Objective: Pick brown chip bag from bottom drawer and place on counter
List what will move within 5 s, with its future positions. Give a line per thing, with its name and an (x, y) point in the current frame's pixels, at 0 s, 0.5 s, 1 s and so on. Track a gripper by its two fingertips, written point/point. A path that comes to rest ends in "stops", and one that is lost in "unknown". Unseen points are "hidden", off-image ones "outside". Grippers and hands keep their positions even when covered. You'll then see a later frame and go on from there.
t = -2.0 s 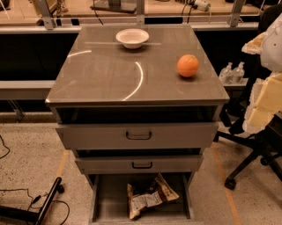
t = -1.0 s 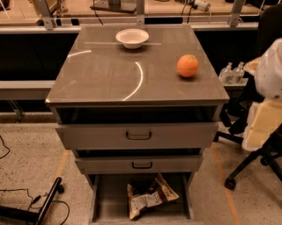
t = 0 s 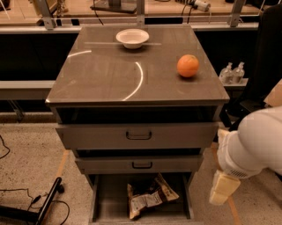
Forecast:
robot gripper: (219, 131)/(215, 202) (215, 135)/(210, 204) (200, 147)/(197, 210) (188, 160)/(186, 218) (187, 170)/(183, 223) (187, 169)/(182, 221) (183, 169)/(178, 220) (171, 174)/(166, 221) (164, 179)/(159, 223) (159, 183)/(154, 223) (158, 181)/(152, 223)

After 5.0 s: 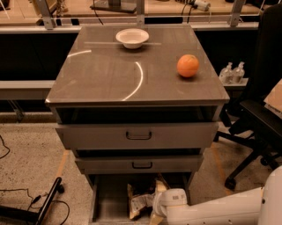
robot gripper: (158, 181)/(152, 223) (155, 177)/(148, 218) (153, 175)/(145, 214) (150, 176)/(142, 213) (147, 177)/(140, 213) (141, 183)/(137, 207) (139, 187)/(136, 202) (139, 189)/(136, 199) (138, 190)/(136, 200) stops

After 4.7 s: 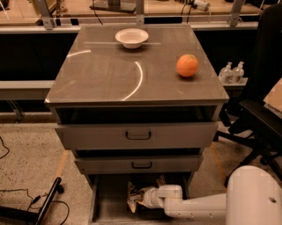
brown chip bag: (147, 194) (149, 194) (151, 195) (153, 195) (151, 196) (149, 196) (147, 192) (147, 182) (149, 171) (147, 159) (141, 151)
robot gripper: (137, 192)/(135, 201) (139, 192)/(137, 201) (141, 193)/(139, 202) (142, 193)/(140, 203) (139, 195)/(137, 205) (136, 194)/(134, 204) (135, 189)/(133, 200) (135, 179)/(133, 189) (135, 168)/(133, 179) (133, 155)/(132, 166) (126, 148)/(124, 159)

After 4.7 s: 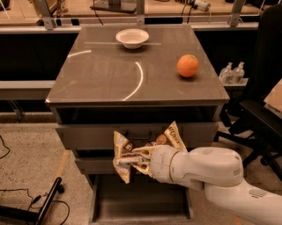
brown chip bag: (147, 154) (138, 149) (130, 144) (116, 134) (91, 112) (76, 86) (62, 60) (66, 46) (76, 33) (82, 28) (85, 35)
robot gripper: (133, 151)/(131, 162) (122, 146)/(121, 158) (112, 142)/(111, 154) (98, 131)/(97, 144) (74, 110)/(74, 124) (60, 81)/(62, 95) (46, 52)/(50, 65) (49, 38)/(52, 51) (58, 26)/(61, 38) (63, 21)/(66, 33) (62, 14)/(70, 36)

